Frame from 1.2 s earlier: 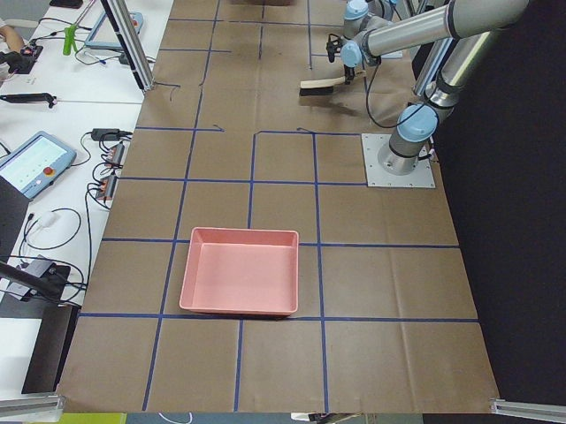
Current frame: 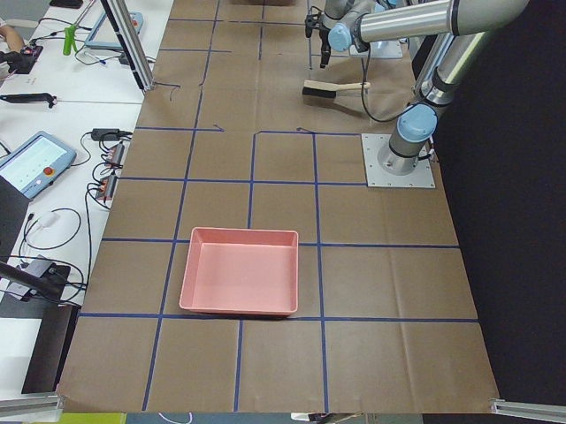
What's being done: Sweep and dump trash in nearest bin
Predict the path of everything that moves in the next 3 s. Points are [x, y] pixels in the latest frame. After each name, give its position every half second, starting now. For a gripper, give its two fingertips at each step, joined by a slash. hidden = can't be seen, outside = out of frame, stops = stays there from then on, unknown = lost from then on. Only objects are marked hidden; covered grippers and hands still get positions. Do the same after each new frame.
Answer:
robot's left gripper: [319, 69]/[319, 54] [295, 59]/[298, 43] [281, 51]/[282, 34] [271, 57]/[273, 40] [268, 60]/[270, 44] stops

